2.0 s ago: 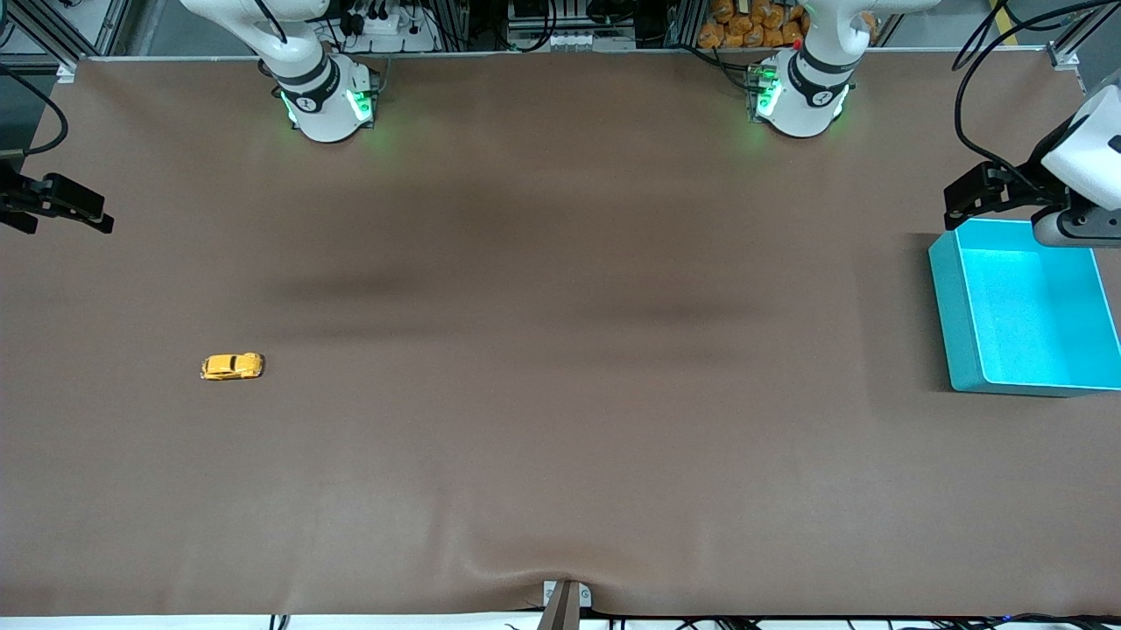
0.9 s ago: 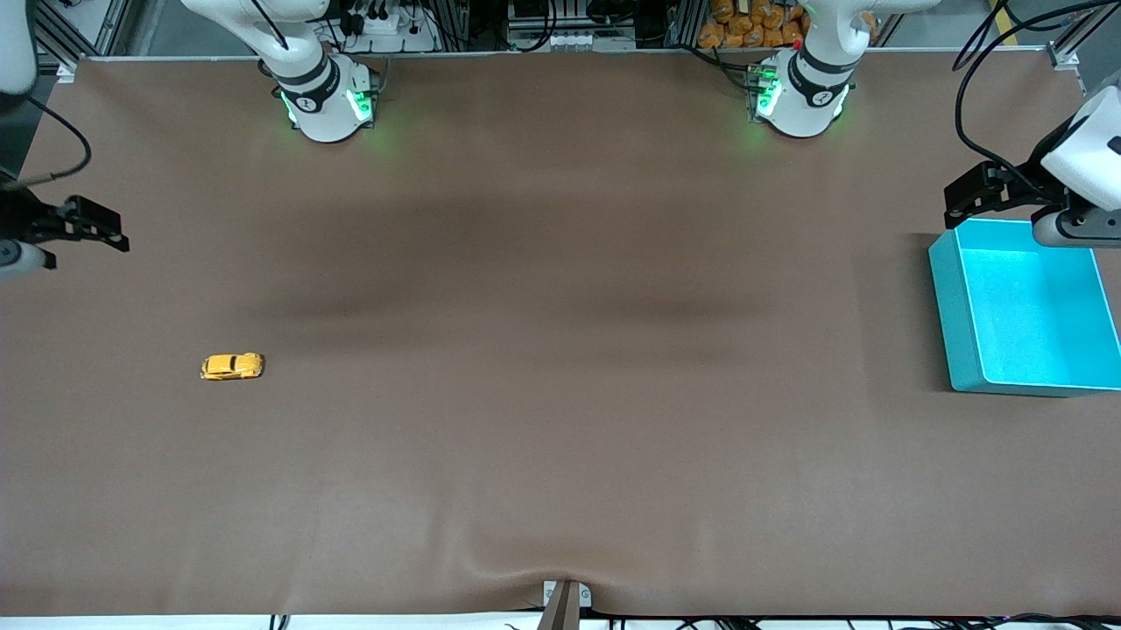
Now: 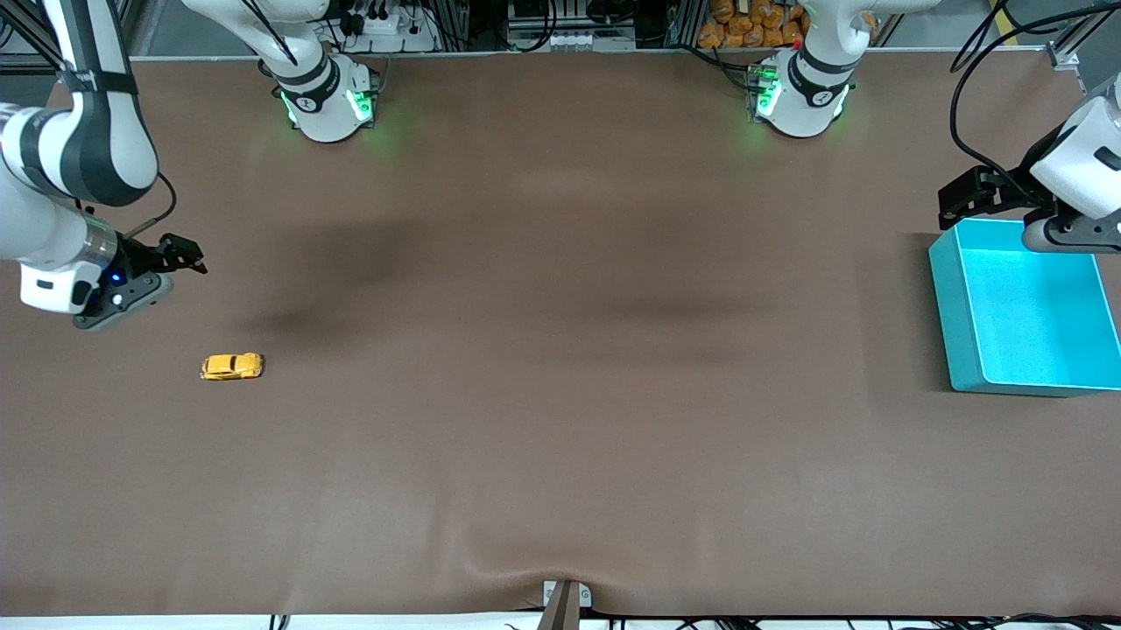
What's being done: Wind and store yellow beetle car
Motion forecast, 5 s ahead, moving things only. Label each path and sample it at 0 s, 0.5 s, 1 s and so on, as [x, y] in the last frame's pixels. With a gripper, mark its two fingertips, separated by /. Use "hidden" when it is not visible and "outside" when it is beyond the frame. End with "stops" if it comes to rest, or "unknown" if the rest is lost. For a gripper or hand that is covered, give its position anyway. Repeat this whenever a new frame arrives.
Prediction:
yellow beetle toy car: [231, 366] [231, 366] [231, 366] [231, 366] [231, 366] [231, 366] [227, 365] [209, 364] [229, 364] [256, 364] [294, 364]
robot's right gripper: [154, 297]/[201, 269] [170, 332]/[205, 291] [195, 357]/[216, 313] [212, 375]/[228, 331] [220, 374]/[234, 331] [222, 377]/[236, 334] [225, 373]/[232, 353] [204, 370]/[210, 351] [172, 369]/[178, 351] [160, 376]/[167, 342] [146, 390]/[156, 345]

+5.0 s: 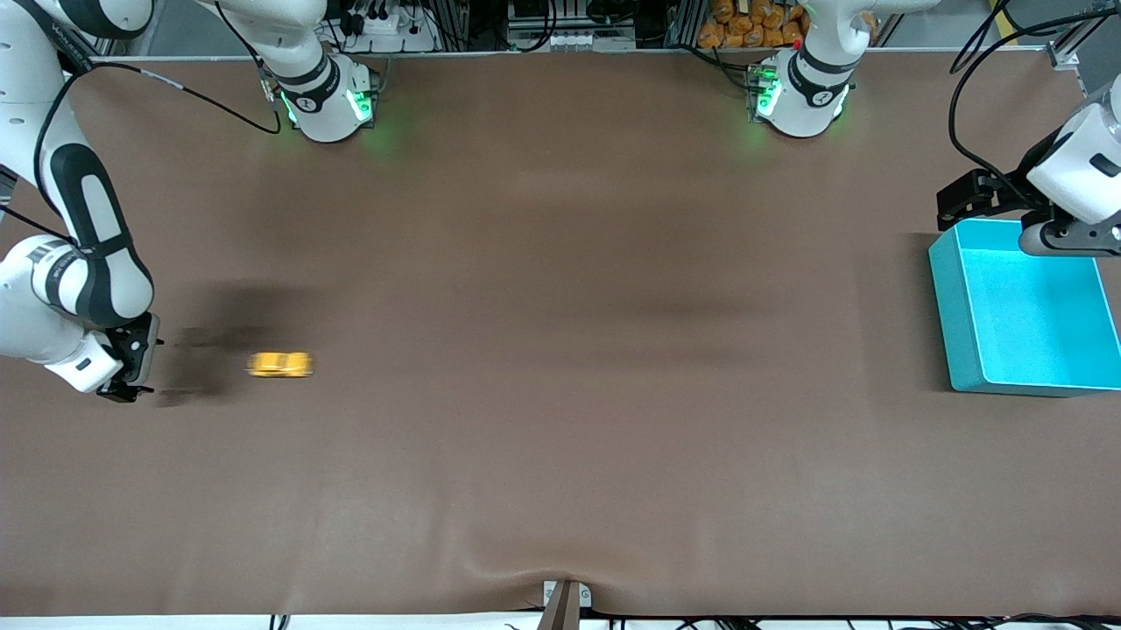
yellow beetle toy car: [280, 364] [479, 360] [626, 354] [711, 347] [758, 343] [758, 343] [758, 343] [758, 343] [759, 343] [761, 349] [768, 353]
robot's left gripper: [943, 224]/[1020, 226] [935, 227]/[1010, 228] [924, 235]/[996, 236] [888, 273]/[951, 262] [825, 324]/[865, 288] [805, 362]/[811, 313] [788, 357]/[786, 309] [763, 362]/[759, 317] [757, 369]/[752, 325] [754, 359]/[752, 334] [760, 362]/[759, 338]
robot's right gripper: [147, 388]/[157, 344] [142, 400]/[153, 354] [149, 402]/[168, 354] [138, 391]/[164, 342] [131, 372]/[166, 324] [89, 340]/[140, 295] [99, 307]/[157, 273] [93, 301]/[153, 269] [91, 300]/[152, 268] [81, 312]/[136, 270] [127, 347]/[164, 302]

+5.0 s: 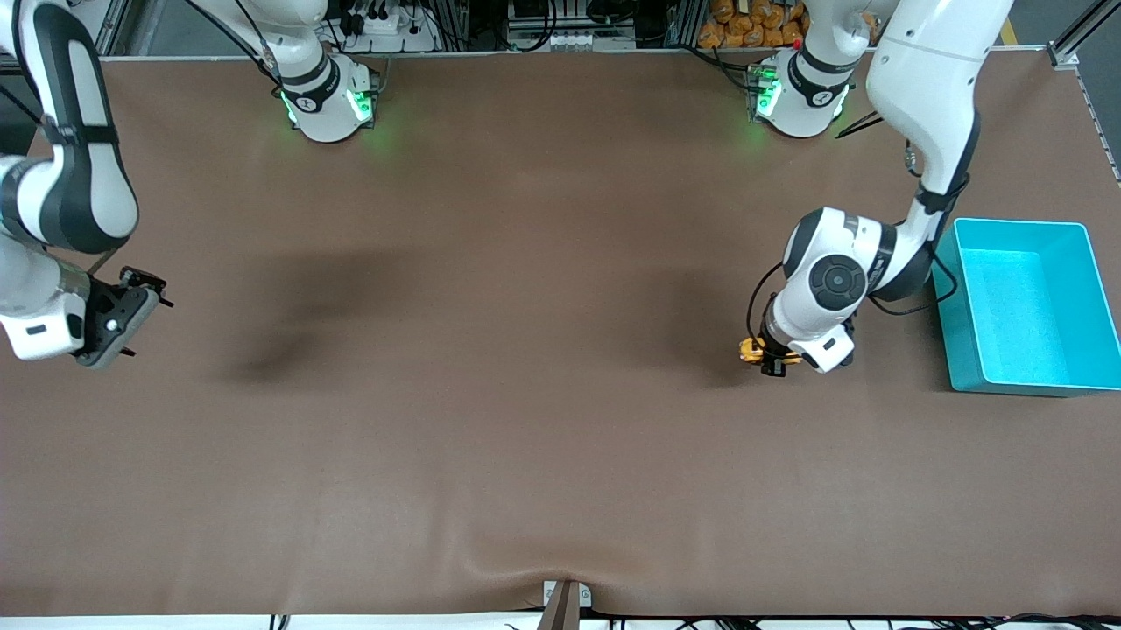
yellow beetle toy car: [769, 353] [869, 341] [1007, 312] stops
robot's left gripper: [762, 361]/[762, 338] [853, 346]/[861, 322] [993, 313]/[1011, 295] [1028, 285]/[1054, 276] [1004, 297]/[1029, 293] [994, 303]/[1018, 299] [994, 308]/[1030, 302] [1011, 324]/[1063, 318] [1039, 317]/[1103, 312] [1049, 270]/outside [978, 230]/[1059, 241]
robot's right gripper: [130, 349]/[166, 304] [143, 357]/[169, 312] [158, 368]/[182, 323] [118, 369]/[153, 319] [94, 336]/[142, 288] [90, 291]/[152, 253] [84, 243]/[153, 224] [65, 210]/[129, 209] [68, 210]/[132, 211] [55, 219]/[124, 218] [48, 229]/[116, 229]

